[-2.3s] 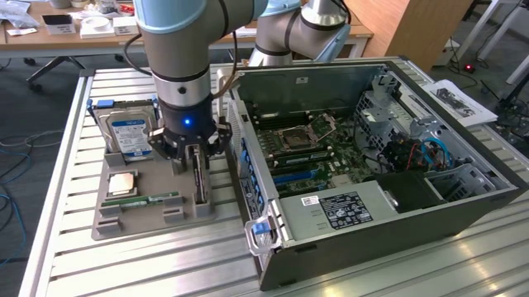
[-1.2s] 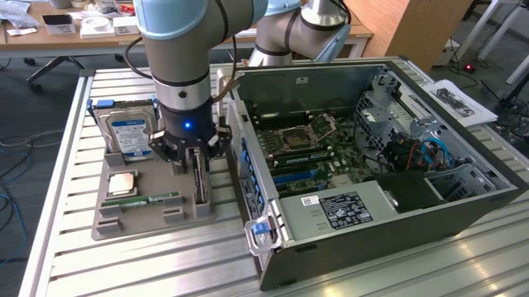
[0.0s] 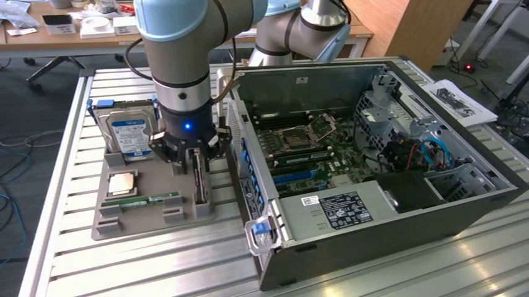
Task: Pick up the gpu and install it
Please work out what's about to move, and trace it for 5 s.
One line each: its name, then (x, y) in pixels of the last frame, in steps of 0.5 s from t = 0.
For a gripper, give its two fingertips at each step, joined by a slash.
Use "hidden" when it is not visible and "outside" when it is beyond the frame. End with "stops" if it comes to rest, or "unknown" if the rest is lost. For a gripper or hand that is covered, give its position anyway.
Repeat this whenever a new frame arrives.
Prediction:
black two-finger gripper: (181, 169)/(207, 167) (182, 170)/(208, 167) (182, 170)/(208, 168) (182, 171)/(209, 168) (183, 171)/(209, 168) (184, 171)/(208, 169) (188, 173)/(206, 172) stops

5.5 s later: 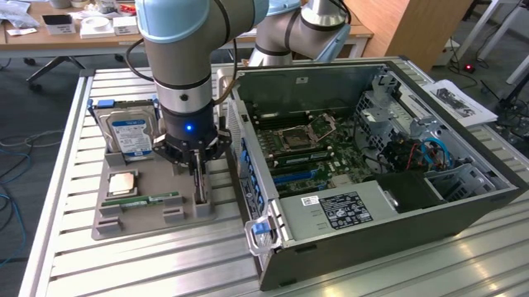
black graphics card: (198, 174) (198, 174) (198, 174) (198, 174) (198, 174) (198, 174) (198, 172) (198, 168) (197, 165) (197, 160) (195, 145)
black two-finger gripper: (192, 174)/(203, 172) (192, 174)/(203, 172) (192, 174)/(203, 172) (192, 174)/(203, 172) (192, 174)/(203, 172) (192, 173)/(203, 172) (191, 171)/(203, 169) (191, 167)/(203, 165) (190, 163)/(203, 162) (190, 159)/(203, 157) (188, 144)/(202, 142)

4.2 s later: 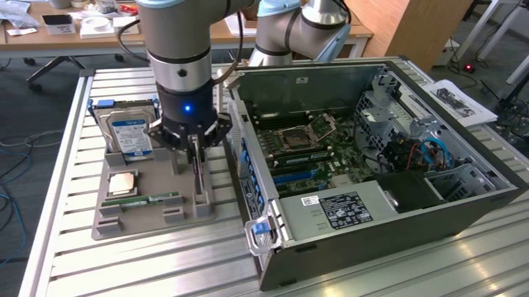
black graphics card: (197, 163) (196, 156) (194, 137) (193, 128) (193, 123) (192, 117) (192, 111) (191, 106) (191, 100) (191, 95) (190, 89)
black two-finger gripper: (190, 162)/(203, 160) (190, 154)/(202, 153) (187, 137)/(201, 135) (186, 129)/(201, 127) (185, 124)/(200, 122) (185, 119)/(200, 117) (184, 114)/(199, 112) (184, 109)/(199, 107) (183, 104)/(199, 102) (183, 99)/(199, 97) (182, 94)/(198, 93)

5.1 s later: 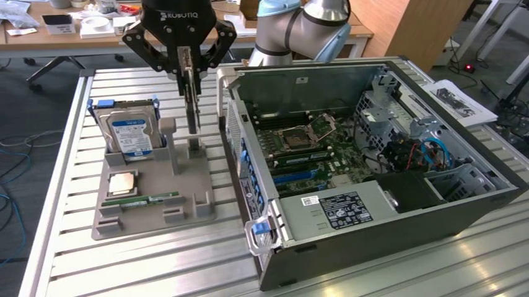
black graphics card: (190, 88) (193, 88) (196, 88) (200, 88) (203, 87) (211, 87) (221, 87) (231, 87) (241, 87) (252, 87) (263, 87)
black two-finger gripper: (182, 93)/(198, 92) (185, 93)/(202, 91) (189, 93)/(205, 91) (192, 93)/(208, 91) (195, 92)/(211, 91) (204, 92)/(219, 90) (213, 91)/(229, 90) (223, 90)/(238, 89) (233, 90)/(247, 89) (243, 89)/(257, 88) (254, 88)/(268, 87)

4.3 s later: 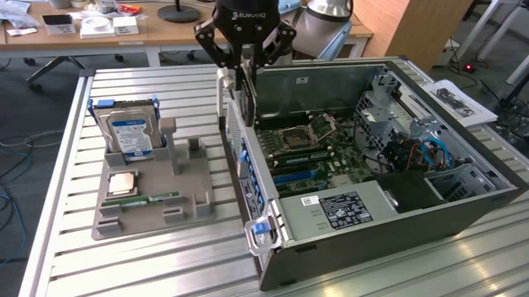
black graphics card: (247, 87) (258, 87) (269, 86) (280, 85) (290, 84) (300, 84) (308, 83) (316, 81) (324, 80) (332, 79) (338, 78)
black two-finger gripper: (239, 89)/(253, 88) (249, 88)/(263, 88) (260, 88)/(274, 87) (270, 87)/(284, 86) (280, 86)/(294, 85) (290, 85)/(304, 84) (298, 84)/(312, 83) (306, 83)/(320, 83) (314, 83)/(328, 82) (322, 82)/(336, 82) (329, 81)/(342, 81)

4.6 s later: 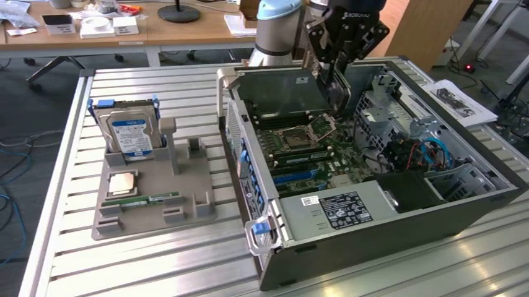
black graphics card: (333, 79) (339, 78) (346, 77) (352, 76) (358, 75) (364, 74) (370, 73) (374, 72) (379, 71) stops
black two-finger gripper: (324, 82)/(337, 82) (331, 81)/(344, 81) (337, 81)/(350, 81) (344, 80)/(356, 80) (351, 79)/(362, 80) (357, 79)/(368, 79) (362, 78)/(373, 79) (367, 77)/(378, 78) (371, 76)/(382, 78) stops

